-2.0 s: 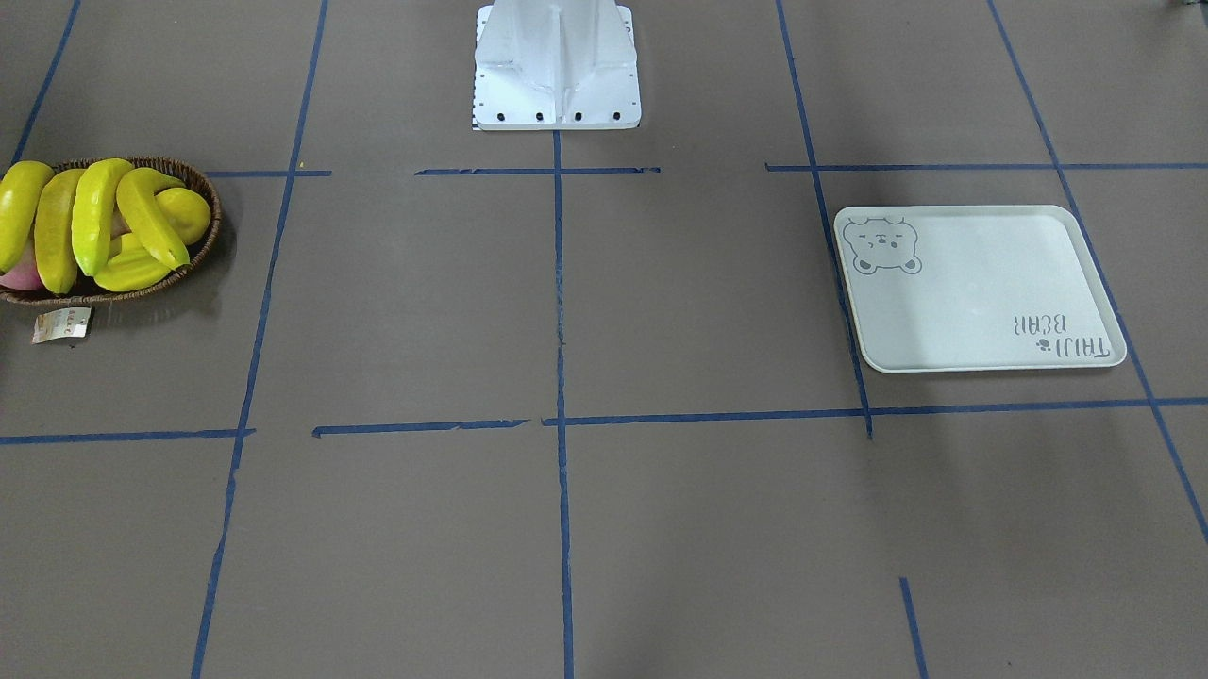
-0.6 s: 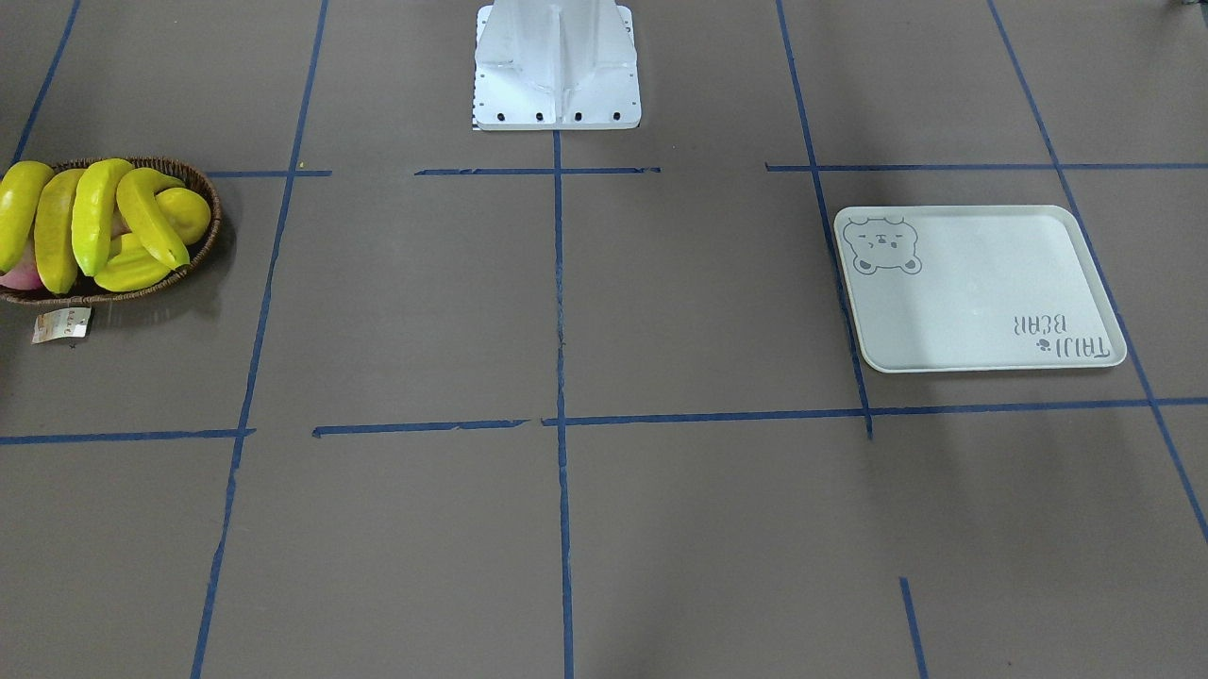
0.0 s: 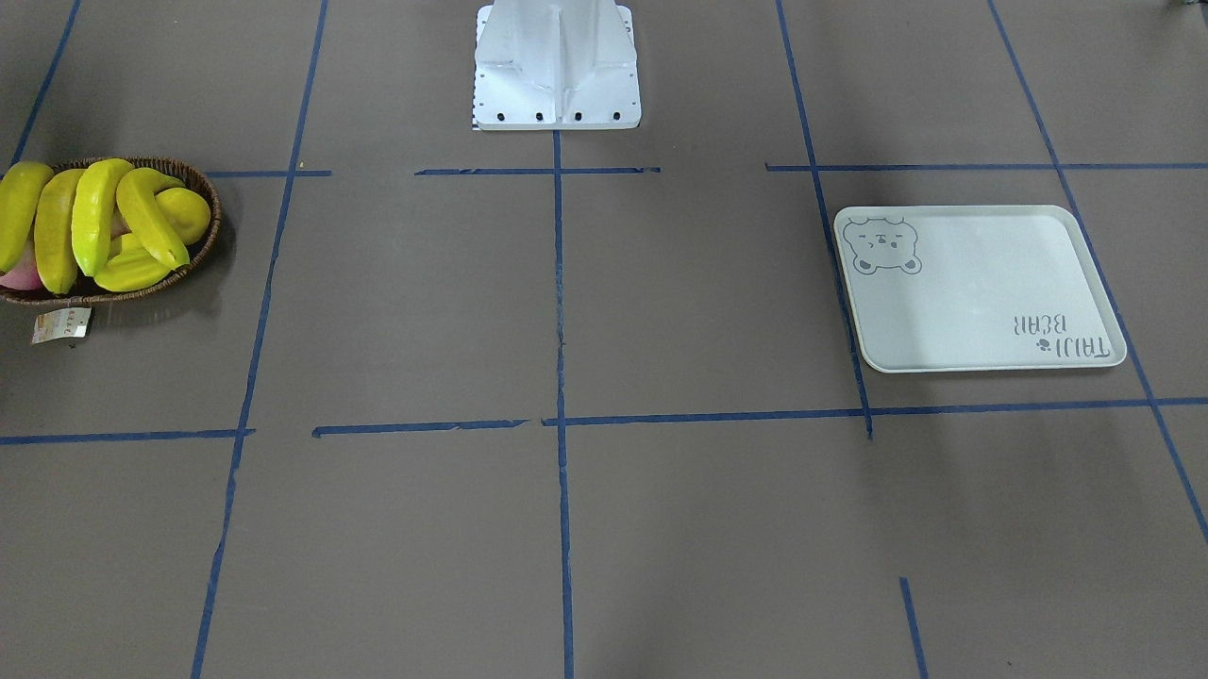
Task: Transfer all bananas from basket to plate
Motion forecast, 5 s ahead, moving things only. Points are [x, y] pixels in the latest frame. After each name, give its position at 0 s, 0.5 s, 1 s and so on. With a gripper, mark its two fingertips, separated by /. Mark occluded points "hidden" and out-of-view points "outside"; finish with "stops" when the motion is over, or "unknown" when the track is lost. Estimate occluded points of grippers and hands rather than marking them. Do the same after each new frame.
robot's right gripper: outside outside outside [26, 167]/outside [45, 170]/outside [49, 175]/outside [58, 179]/outside [55, 182]/[3, 191] [49, 183]/[18, 188] [47, 153]/[17, 161] outside

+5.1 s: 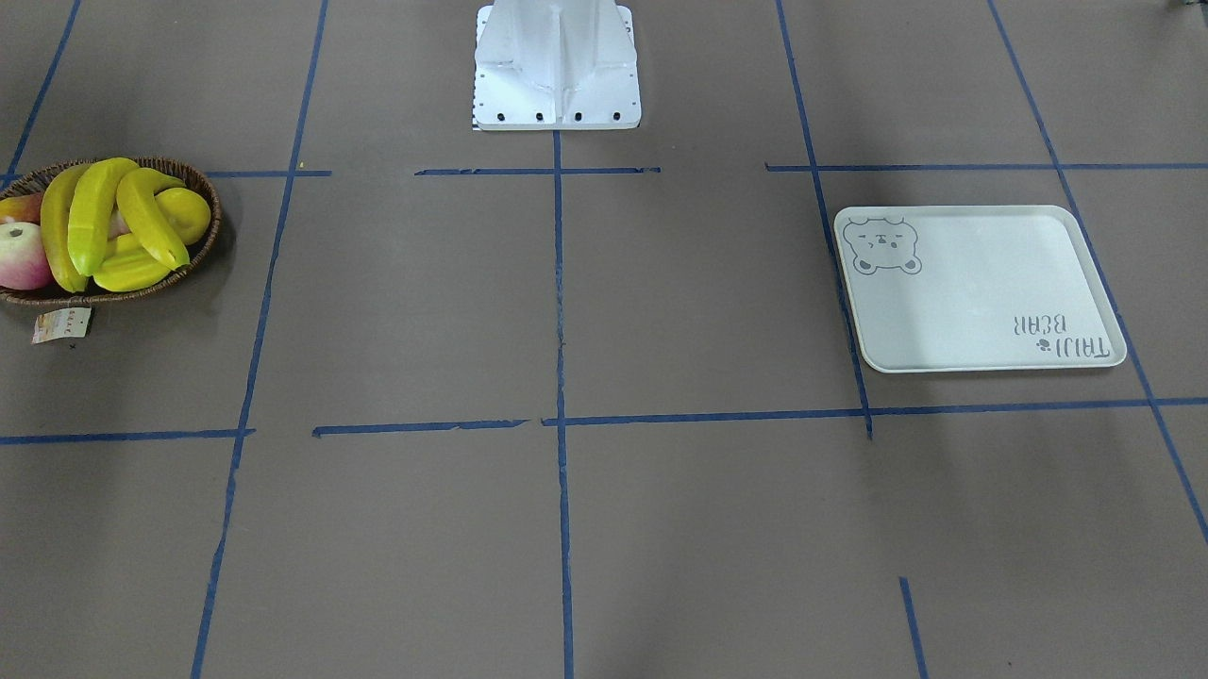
yellow banana: hidden hidden [273, 243] [412, 221] [520, 196] [563, 171] [574, 167] [585, 163] [591, 158] stops
robot's left gripper: outside outside outside/[1206, 295] [1076, 346]/[1019, 332] [853, 321]/[805, 305] [722, 254]/[673, 227] [647, 200]/[599, 162] [615, 180]/[567, 138] [593, 173]/[553, 138] [583, 164]/[563, 146] [585, 165]/[565, 148]
robot's right gripper: outside [32, 150]/outside [302, 192]/[267, 206] [472, 193]/[441, 205] [560, 154]/[530, 166] [594, 129]/[564, 144] [609, 112]/[580, 130] [613, 108]/[585, 126] [614, 106]/[585, 124] [611, 107]/[583, 125] [621, 91]/[565, 126]

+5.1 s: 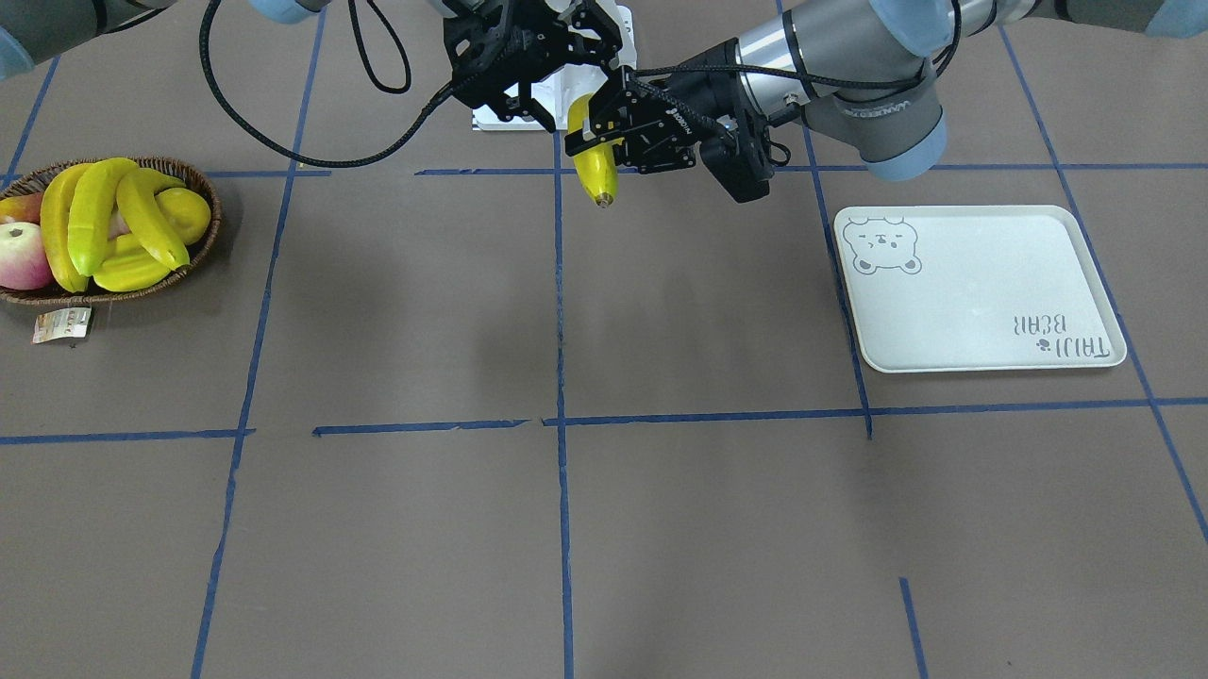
yellow banana: [591, 149] [725, 202] [858, 255] [950, 281] [994, 278] [1037, 275] [1064, 276] [1061, 283] [1059, 290] stops
robot's left gripper: [585, 166]/[566, 149] [623, 203]/[603, 191] [801, 282]/[784, 279] [1001, 296]/[982, 296] [1054, 273]/[1034, 276] [1061, 283]/[1042, 287] [1075, 292]/[1047, 298] [1090, 282]/[1039, 289] [1102, 270]/[1050, 274] stops
robot's right gripper: [622, 88]/[563, 125] [622, 59]/[557, 105] [570, 84]/[505, 125] [512, 125]/[447, 156] [497, 136]/[432, 165] [493, 142]/[428, 169] [489, 144]/[424, 171] [418, 175]/[353, 193] [265, 186]/[197, 190] [175, 178]/[101, 179] [135, 172]/[63, 170]

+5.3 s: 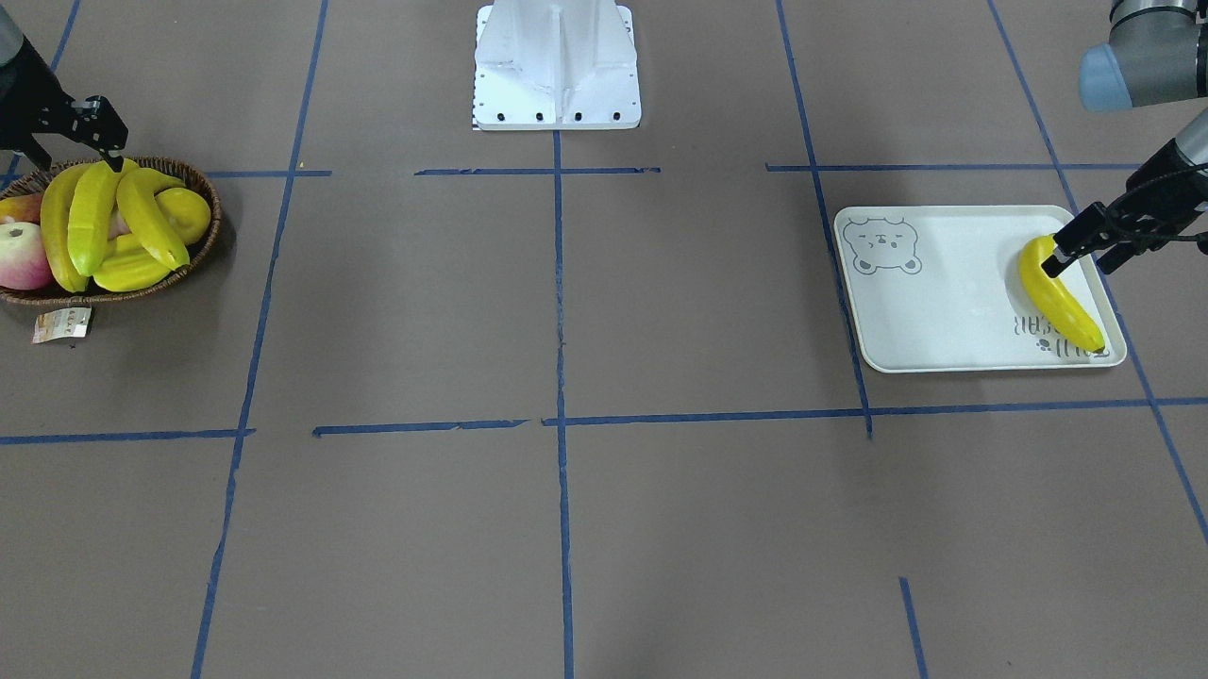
bright yellow banana: [91, 211] [91, 211] [80, 207] [68, 202] [55, 197] [57, 175] [156, 182] [303, 206] [437, 224] [497, 207] [557, 190]
robot's left gripper: [1098, 271]/[1046, 273] [1097, 272]/[1046, 275] [1097, 273]/[1045, 275] [1097, 273]/[1045, 275] [1097, 274]/[1044, 275] [1096, 274]/[1044, 276] [1089, 278]/[1037, 279] [969, 311]/[917, 306] [816, 296]/[762, 286] [687, 244]/[628, 228] [631, 214]/[571, 193]
robot's right gripper: [126, 168]/[59, 168] [125, 174]/[70, 176] [120, 181]/[79, 183] [115, 183]/[85, 184] [91, 172]/[61, 175] [72, 141]/[46, 148] [130, 163]/[105, 176] [291, 193]/[267, 208] [457, 183]/[431, 197] [546, 158]/[520, 173] [581, 140]/[555, 155]

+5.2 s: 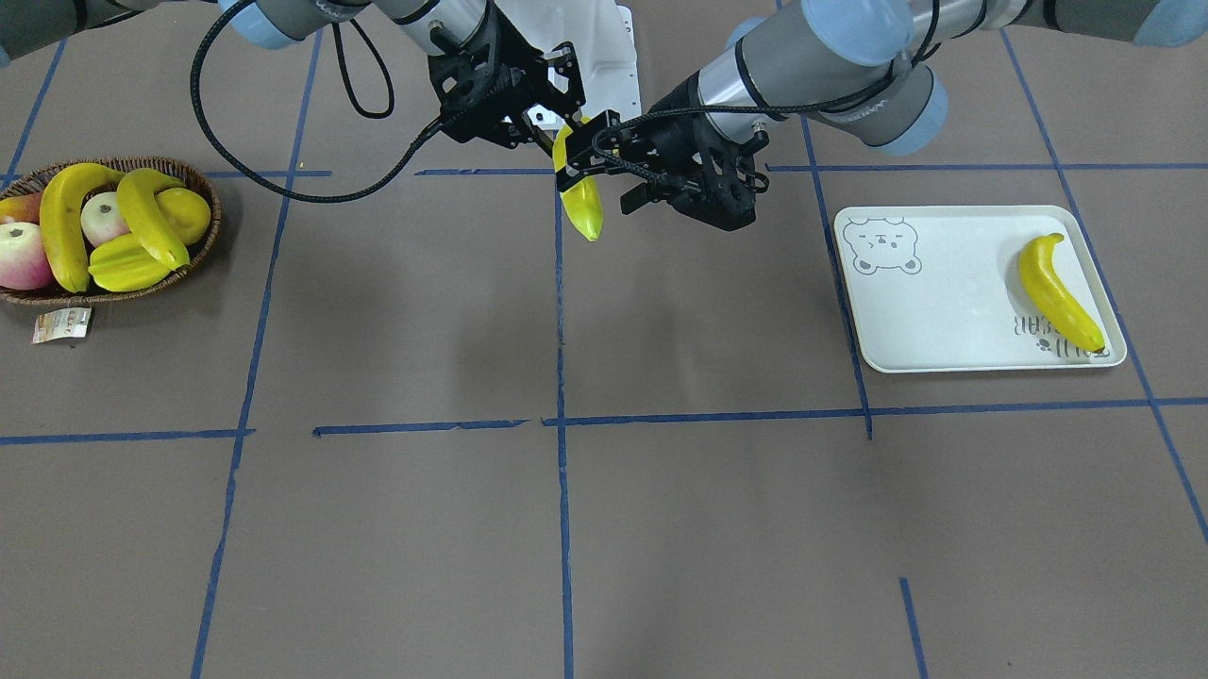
bright yellow banana: [579, 183] [581, 185] [580, 180] [583, 183] [667, 203] [796, 232] [917, 259] [971, 266] [1006, 275] [1014, 288] [1022, 300]
robot's left gripper: [619, 207]/[560, 185] [596, 195]/[541, 174] [573, 184]/[550, 173] [575, 185]/[552, 175] [615, 220]/[592, 215] [744, 258]/[723, 260] [917, 272]/[896, 276] [981, 276]/[961, 283] [1018, 291]/[995, 299] [1041, 290]/[985, 308] [1017, 271]/[961, 283]
robot's right gripper: [586, 136]/[560, 152] [589, 134]/[563, 150] [588, 133]/[563, 149] [598, 116]/[547, 149] [593, 97]/[530, 140] [518, 121]/[454, 156] [410, 166]/[346, 187] [400, 170]/[335, 190] [403, 170]/[338, 191] [401, 170]/[336, 191] [364, 178]/[299, 193]

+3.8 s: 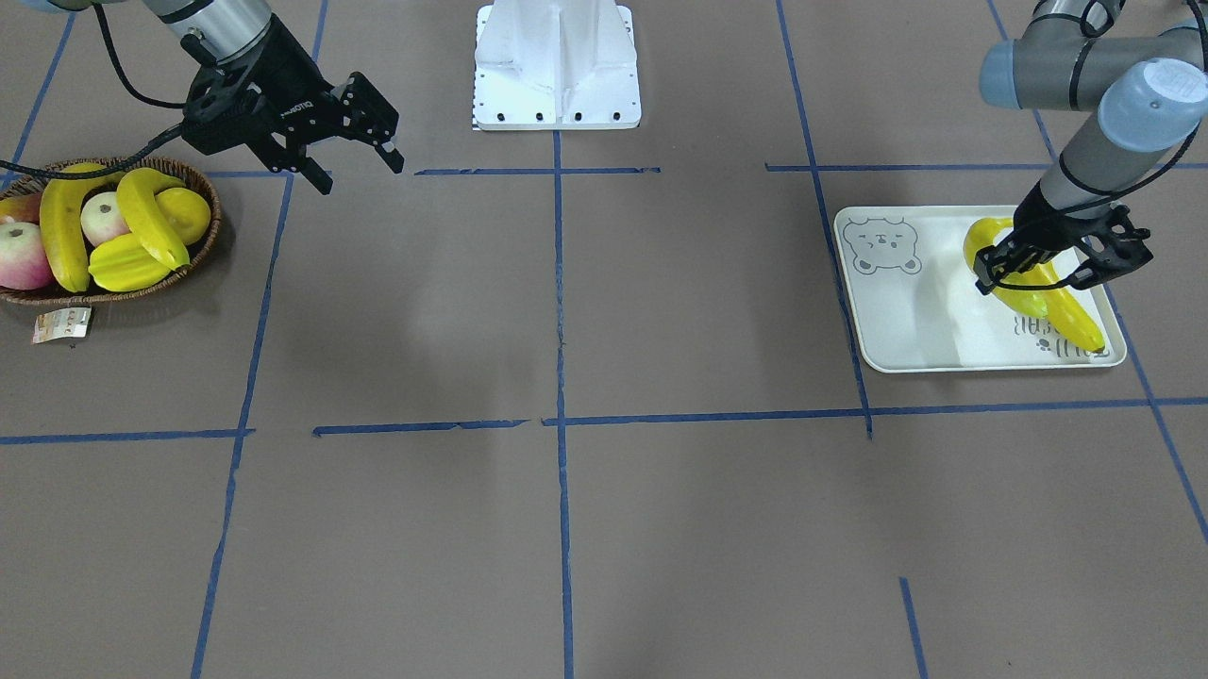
bright yellow banana: [1002, 270] [1011, 282] [1019, 295] stops
yellow banana: [149, 215] [149, 215] [149, 215] [149, 215] [149, 215] [149, 215] [149, 215] [149, 215] [144, 214] [132, 210] [118, 204]
robot's left gripper: [1002, 283]/[981, 290] [1043, 294]/[997, 311] [1022, 278]/[966, 292] [1012, 269]/[955, 280] [1007, 269]/[950, 279] stops
robot's right gripper: [401, 171]/[336, 191] [403, 170]/[338, 191] [393, 173]/[327, 193] [299, 174]/[233, 183] [196, 173]/[125, 189] [154, 195]/[91, 215] [152, 192]/[90, 211] [173, 186]/[113, 206] [170, 192]/[119, 208] [160, 191]/[135, 200] [133, 178]/[110, 189]

